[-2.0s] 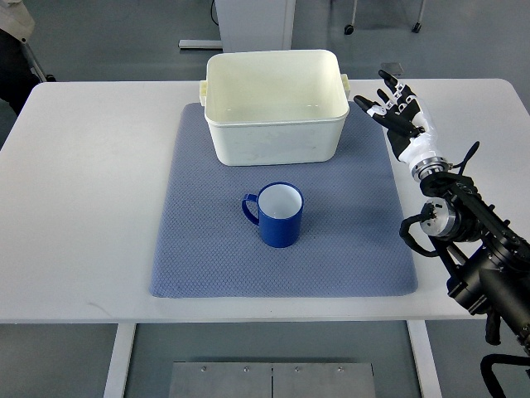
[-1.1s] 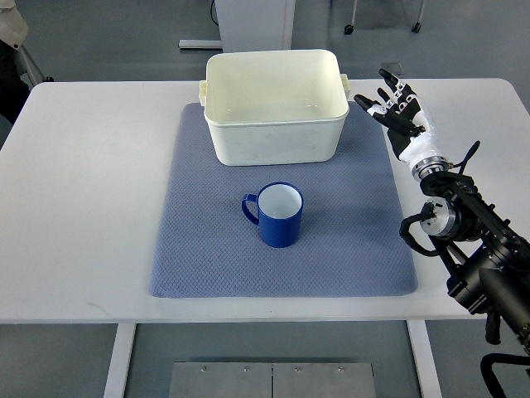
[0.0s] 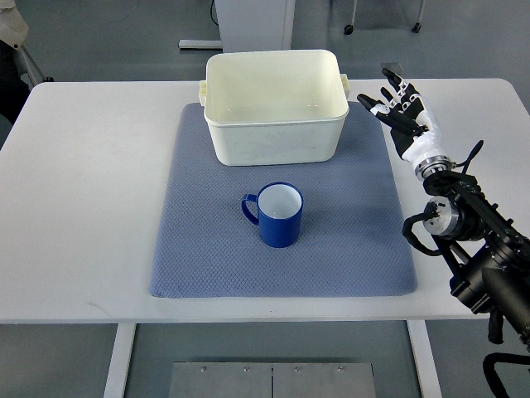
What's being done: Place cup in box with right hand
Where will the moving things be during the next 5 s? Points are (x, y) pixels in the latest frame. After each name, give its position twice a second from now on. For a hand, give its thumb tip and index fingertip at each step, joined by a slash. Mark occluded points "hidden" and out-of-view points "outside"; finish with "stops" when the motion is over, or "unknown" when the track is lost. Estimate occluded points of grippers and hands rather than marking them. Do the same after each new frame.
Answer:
right robot hand: (359, 96)/(383, 70) (359, 96)/(383, 70) (358, 71)/(383, 39) (325, 73)/(340, 20) (294, 128)/(294, 53) (276, 169)/(267, 94) (279, 196)/(270, 126) (278, 210)/(270, 143) (275, 223)/(268, 156) (273, 231)/(268, 167) (273, 233)/(270, 170)

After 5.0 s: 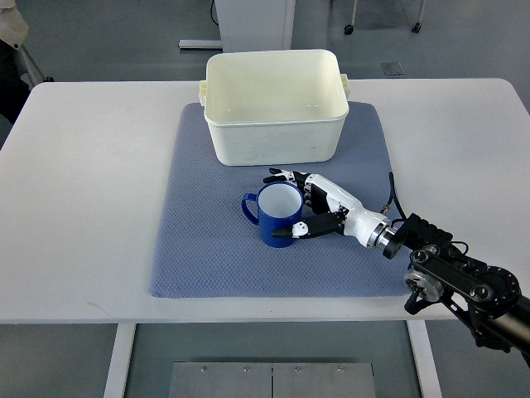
blue mug: (278, 215) (283, 204) (289, 194) (308, 154) (313, 84) (293, 52) (284, 61) (293, 68) (293, 81) (296, 88) (262, 114)
right robot hand: (272, 233)/(270, 170) (276, 220)/(272, 163) (280, 207)/(275, 157) (298, 167)/(293, 116) (300, 97)/(298, 41) (276, 59)/(282, 7) (266, 66)/(276, 20) (275, 72)/(286, 28) (275, 86)/(286, 44) (277, 94)/(288, 51) (277, 108)/(287, 56)

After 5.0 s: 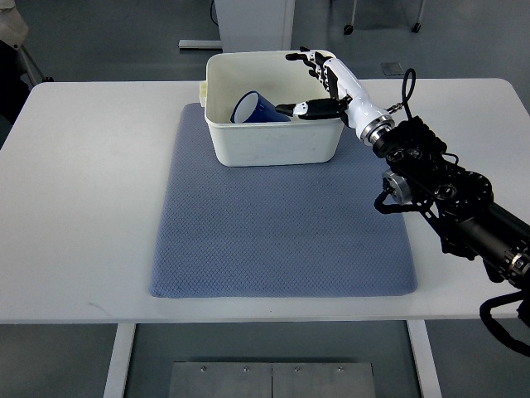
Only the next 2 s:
blue mug: (261, 114) (255, 134) stops
right robot hand: (277, 109)/(287, 56) (276, 97)/(286, 43) (308, 85)/(322, 32) (339, 81)/(357, 40) (369, 78)/(393, 47)

